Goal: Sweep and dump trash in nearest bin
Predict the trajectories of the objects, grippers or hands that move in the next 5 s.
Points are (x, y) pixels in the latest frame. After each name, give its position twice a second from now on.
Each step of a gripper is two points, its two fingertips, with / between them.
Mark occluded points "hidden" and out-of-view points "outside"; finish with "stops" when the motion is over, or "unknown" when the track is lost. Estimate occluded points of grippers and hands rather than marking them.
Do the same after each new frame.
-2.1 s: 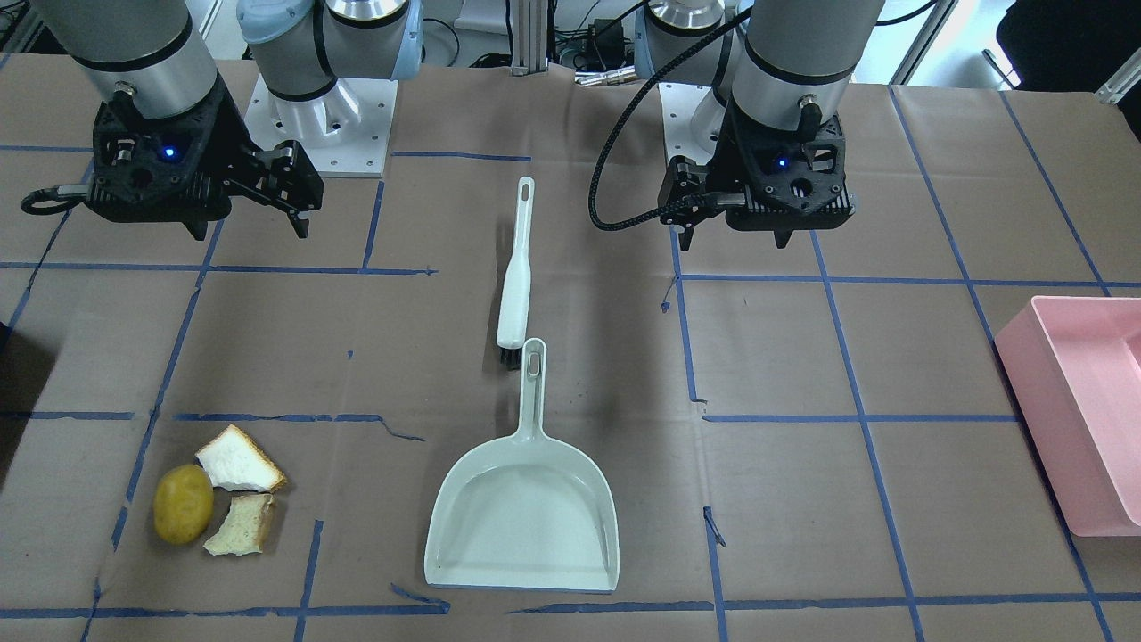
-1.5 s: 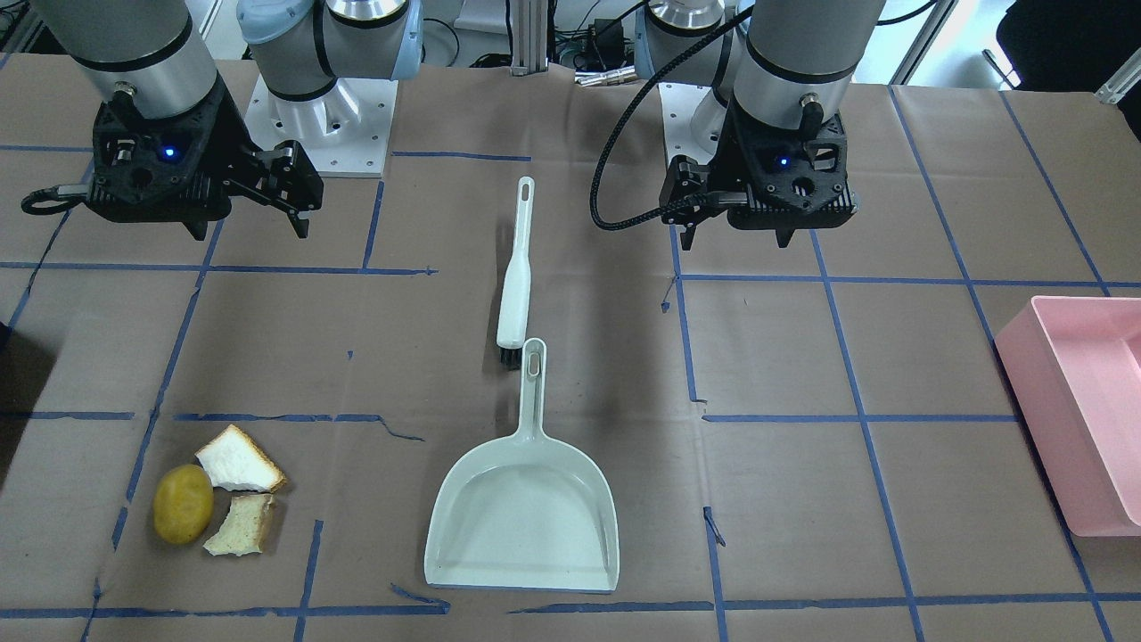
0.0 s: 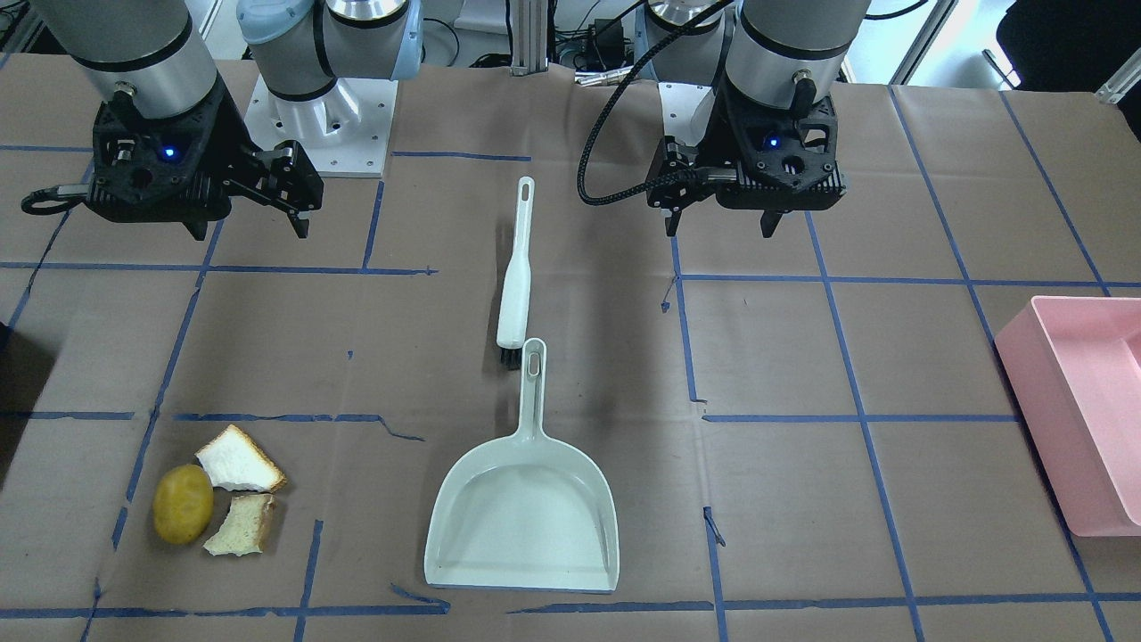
white hand brush with black bristles: (515, 285) (515, 285) (515, 285) (515, 285) (515, 285) (515, 285) (515, 285) (516, 285) (519, 283) (546, 273) (598, 254)
robot's left gripper: (761, 231)/(674, 231) (759, 236)/(672, 236) (758, 259)/(672, 253) (698, 275)/(619, 263) (602, 257)/(531, 250) (583, 237)/(521, 233) (565, 228)/(507, 228) (554, 224)/(499, 224) (544, 225)/(502, 224) (531, 208)/(515, 208) (581, 180)/(565, 180)

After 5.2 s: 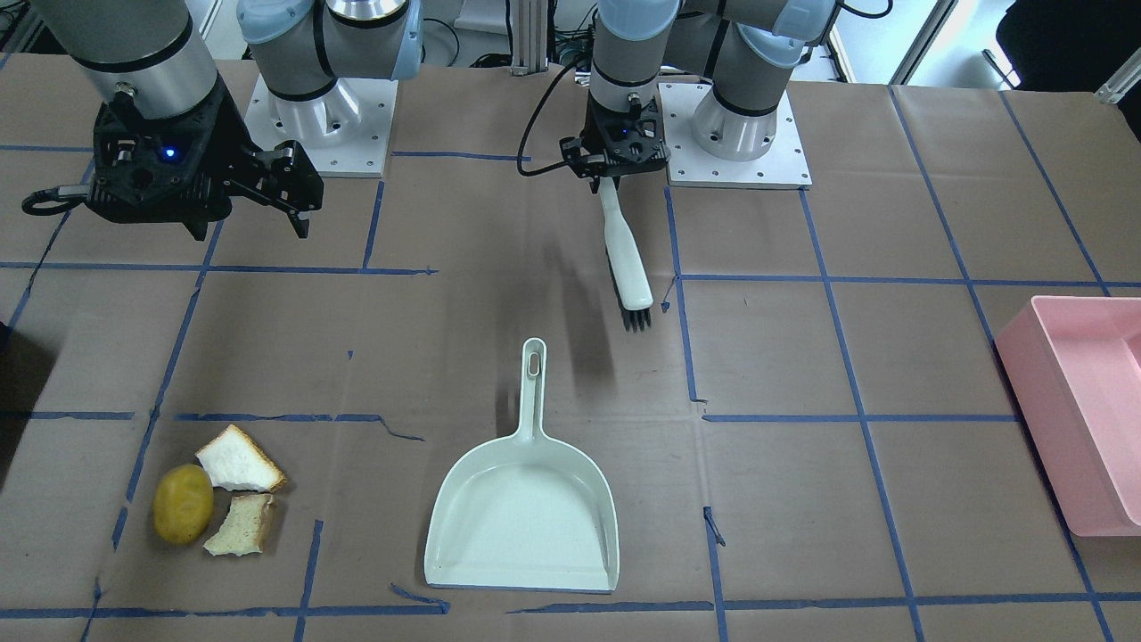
white hand brush with black bristles: (622, 246) (687, 279) (742, 302) (755, 312) (757, 318) (757, 319) (756, 319) (750, 313) stops
robot's left gripper: (610, 187)/(594, 189) (669, 208)/(652, 211) (717, 224)/(700, 227) (725, 234)/(708, 237) (731, 237)/(712, 240) (733, 239)/(715, 242) (731, 238)/(713, 240) (728, 230)/(710, 232) stops
robot's right gripper: (301, 232)/(207, 233) (300, 231)/(206, 233) (300, 229)/(205, 230) (305, 232)/(211, 234) (347, 275)/(251, 283) (492, 357)/(403, 374) (560, 381)/(480, 394) (559, 389)/(481, 397) (565, 386)/(492, 391) (563, 398)/(494, 404) (569, 398)/(502, 401)

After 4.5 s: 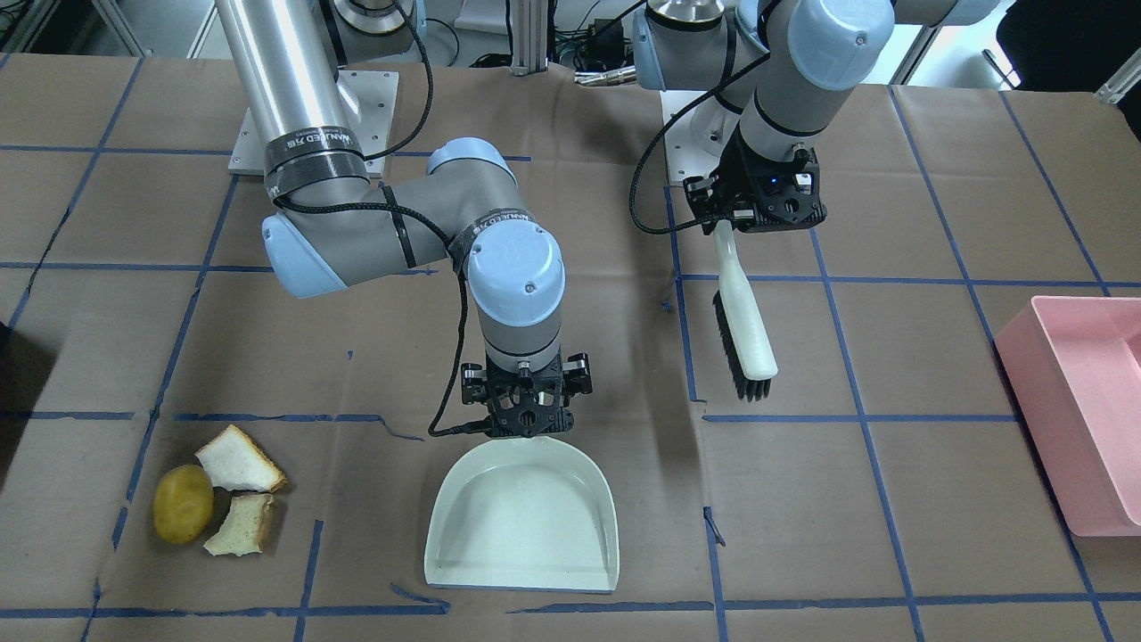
white hand brush with black bristles: (742, 310) (742, 310) (742, 310) (740, 310) (737, 308) (734, 307) (731, 308) (726, 309) (714, 312) (661, 321) (608, 330)
pale green dustpan: (524, 503) (524, 503) (524, 503) (525, 505) (525, 508) (524, 512) (483, 518) (428, 521) (273, 505) (163, 464) (53, 422)
robot's left gripper: (725, 227)/(707, 229) (725, 226)/(707, 228) (724, 226)/(706, 227) (724, 225)/(705, 227) (722, 221)/(704, 223) (720, 222)/(702, 223) (716, 224)/(698, 225) (714, 225)/(696, 226) (704, 228)/(686, 229) (678, 231)/(659, 230) (632, 246)/(613, 243)
robot's right gripper: (562, 399)/(494, 404) (570, 397)/(503, 400) (567, 398)/(502, 399) (558, 401)/(505, 402) (539, 401)/(515, 401) (543, 403)/(518, 402) (521, 401)/(493, 401) (431, 389)/(402, 396) (244, 376)/(212, 390) (32, 365)/(1, 387) outside

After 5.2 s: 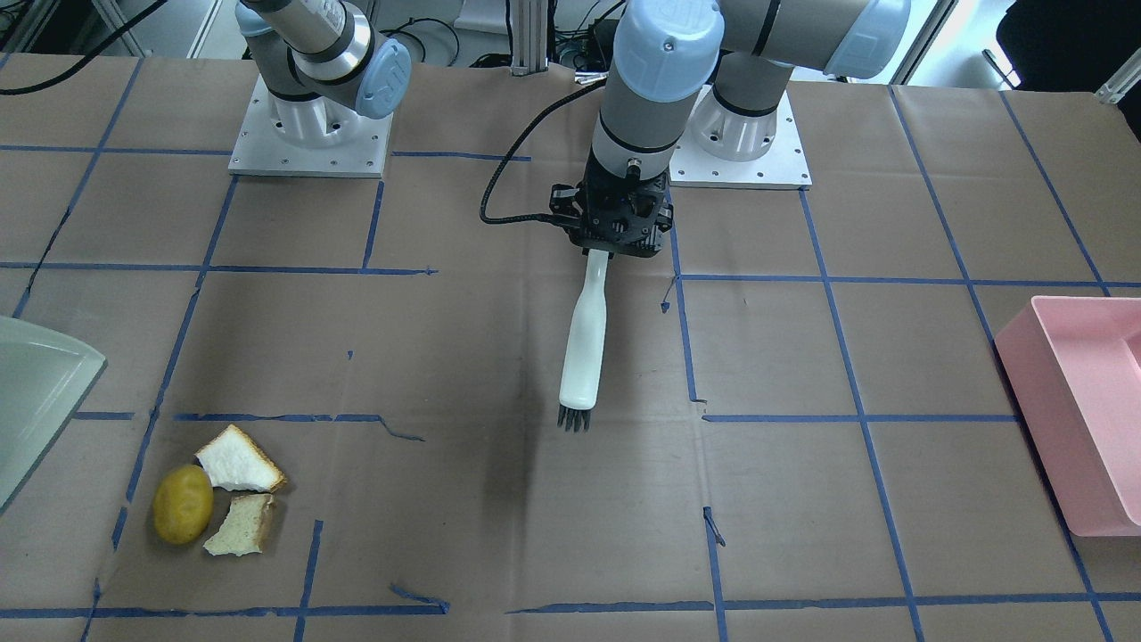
white hand brush with black bristles: (585, 333) (518, 364) (450, 394) (383, 424) (350, 446) (318, 467) (286, 473) (255, 462) (216, 449) (159, 430) (101, 412)
pale green dustpan: (4, 403) (19, 424) (35, 444) (51, 465) (56, 467) (60, 468) (66, 471) (73, 474) (79, 476) stops
yellow-brown potato: (182, 503) (182, 503) (182, 503) (182, 503) (182, 503) (182, 503) (175, 500) (161, 496) (147, 492) (132, 491) (117, 489)
triangular white bread slice: (239, 460) (239, 460) (239, 460) (239, 460) (239, 460) (239, 460) (229, 456) (209, 449) (188, 440) (166, 428) (144, 416)
small torn bread piece: (242, 526) (242, 526) (242, 526) (242, 526) (242, 526) (242, 526) (228, 524) (200, 520) (179, 513) (176, 501) (173, 489)
robot's left gripper: (609, 252)/(590, 249) (586, 256)/(566, 253) (525, 288)/(505, 284) (442, 337)/(424, 332) (370, 373)/(352, 370) (342, 394)/(325, 391) (345, 399)/(328, 397) (317, 385)/(299, 384) (258, 370)/(239, 367) (201, 337)/(180, 332) (142, 301)/(120, 295)

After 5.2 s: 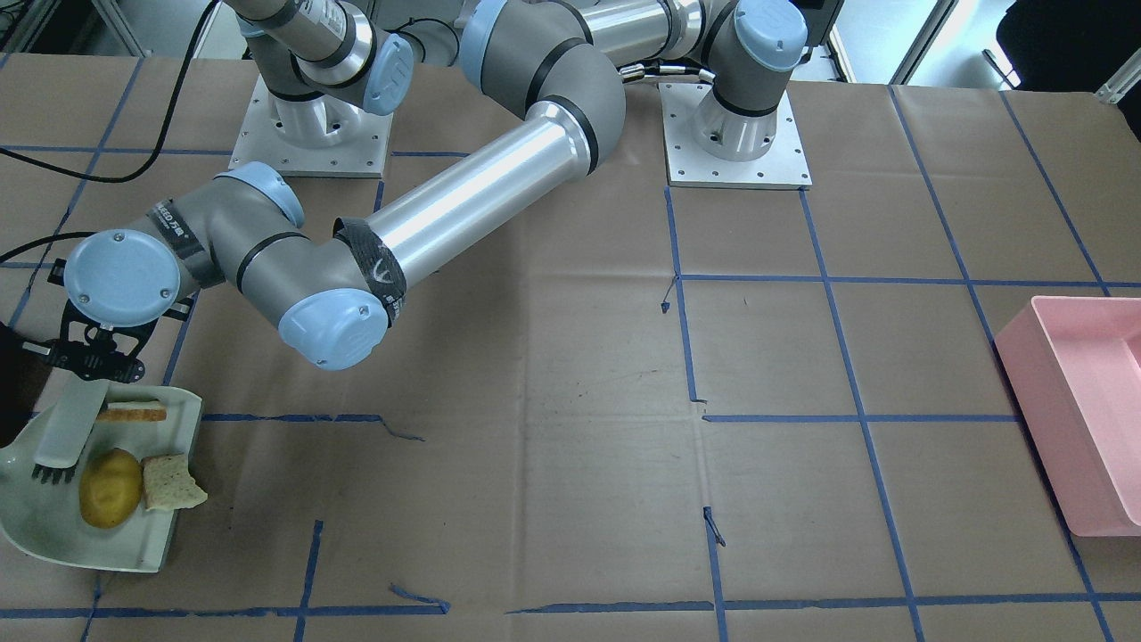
white hand brush with black bristles: (75, 403) (128, 412) (181, 420) (225, 428) (229, 429) (193, 422) (158, 416) (168, 414) (199, 414) (242, 408) (332, 377)
yellow-brown potato: (111, 489) (113, 489) (116, 489) (119, 489) (110, 492) (89, 496) (68, 500) stops
triangular white bread slice: (134, 410) (147, 418) (161, 426) (186, 437) (191, 446) (159, 446) (126, 446) stops
small torn bread piece: (171, 483) (171, 483) (171, 483) (175, 483) (171, 486) (149, 491) (127, 496) (123, 499) (128, 500) stops
robot's left gripper: (137, 302)/(114, 295) (191, 313)/(168, 309) (231, 321)/(209, 319) (261, 344)/(240, 343) (274, 349)/(254, 350) (250, 335)/(230, 337) (176, 329)/(154, 331) (138, 328)/(114, 327) (188, 324)/(164, 323) (275, 318)/(252, 317) (357, 266)/(332, 267)

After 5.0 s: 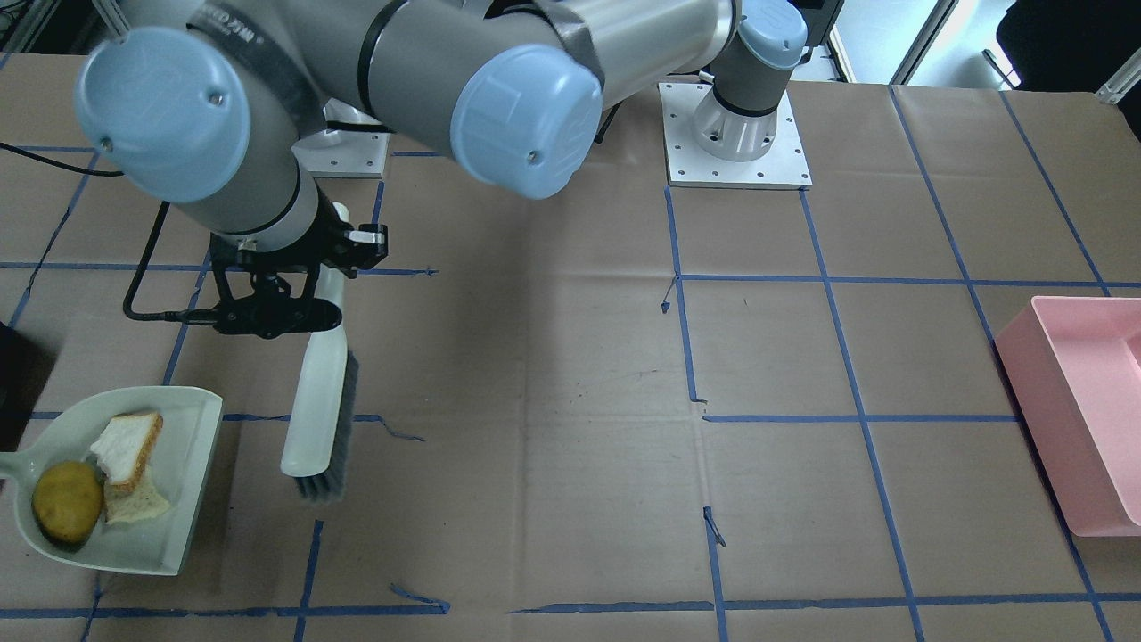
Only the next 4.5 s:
white hand brush with black bristles: (323, 383) (415, 321) (480, 274) (498, 257) (516, 240) (527, 228) stops
pale green dustpan: (111, 476) (89, 443) (75, 421) hidden hidden hidden hidden hidden hidden hidden
yellow-brown potato: (68, 501) (41, 470) (23, 449) hidden hidden hidden hidden hidden hidden hidden
triangular white bread slice: (127, 448) (105, 412) (91, 389) hidden hidden hidden hidden hidden hidden hidden
small torn bread piece: (134, 498) (112, 466) (98, 446) hidden hidden hidden hidden hidden hidden hidden
robot's left gripper: (349, 274)/(324, 275) (431, 207)/(406, 209) (497, 195)/(477, 195) (531, 189)/(514, 188) (536, 157)/(520, 156) (537, 149)/(521, 148) (530, 158)/(515, 156) stops

